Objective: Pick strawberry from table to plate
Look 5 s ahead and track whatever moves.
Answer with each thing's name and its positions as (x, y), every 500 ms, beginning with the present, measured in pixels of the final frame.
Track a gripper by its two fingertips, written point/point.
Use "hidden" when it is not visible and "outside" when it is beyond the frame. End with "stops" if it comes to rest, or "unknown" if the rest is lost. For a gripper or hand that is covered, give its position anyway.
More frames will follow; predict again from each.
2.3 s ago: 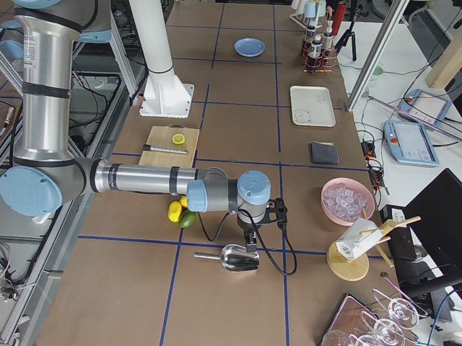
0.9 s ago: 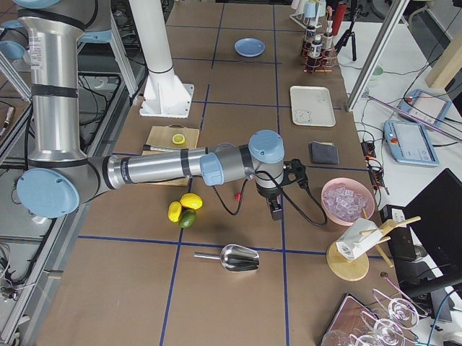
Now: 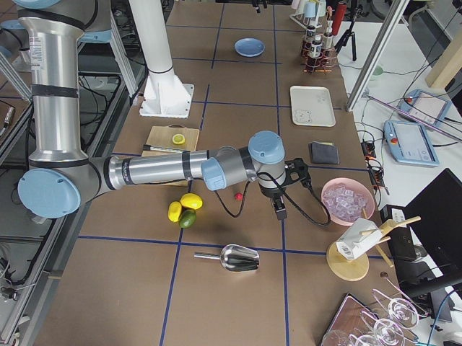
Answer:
blue plate: (250, 48) (250, 48) (250, 48) (252, 50) (254, 57) (255, 80) (250, 96) (246, 99) (243, 102) stops
robot's left gripper: (264, 17)/(258, 21) (256, 35)/(255, 38) (251, 45)/(250, 47) (250, 47)/(250, 47) (255, 50)/(255, 50) (255, 77)/(255, 77) (247, 91)/(247, 92) (243, 95)/(243, 95) (251, 83)/(250, 87) (276, 39)/(271, 45) outside/(276, 7)
robot's right gripper: (272, 192)/(280, 215) (273, 192)/(280, 215) (272, 192)/(280, 215) (271, 193)/(279, 216) (270, 193)/(278, 216) (269, 195)/(276, 218) (268, 196)/(275, 220) (268, 197)/(275, 221) (268, 193)/(276, 217) (266, 182)/(277, 202) (263, 163)/(272, 182)

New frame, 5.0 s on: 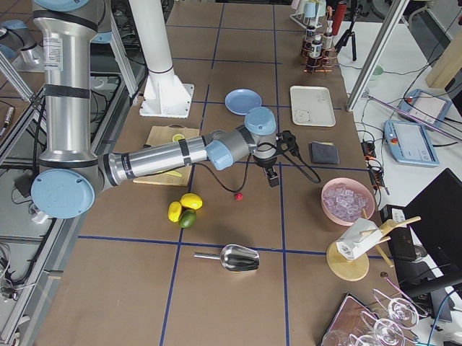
red strawberry: (238, 196) (238, 196) (238, 196) (238, 196) (238, 196) (238, 196) (238, 196) (244, 180) (253, 130) (249, 112) (245, 99)
robot's left gripper: outside/(276, 6) outside outside stops
robot's right gripper: (262, 161)/(271, 181) (257, 152)/(265, 171) (247, 162)/(254, 180) (244, 180)/(250, 198) (242, 184)/(249, 200) (238, 187)/(245, 201) (237, 194)/(240, 200) (242, 178)/(245, 184) (253, 128)/(255, 133) (249, 100)/(250, 104) (246, 99)/(246, 103)

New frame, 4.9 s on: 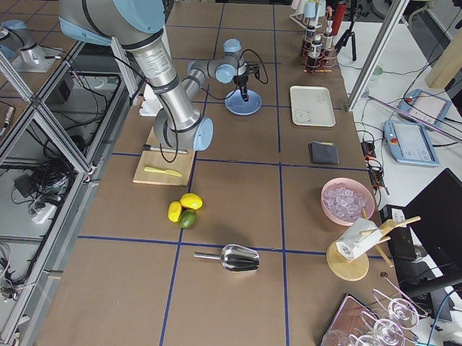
robot's right gripper: (246, 98)/(246, 102) (244, 101)/(245, 105) (243, 99)/(244, 106) (253, 91)/(255, 102) (274, 114)/(280, 127) (284, 159)/(296, 175) (263, 205)/(274, 226) (252, 219)/(259, 243) (252, 209)/(256, 234) (251, 213)/(255, 238) (245, 213)/(248, 238)

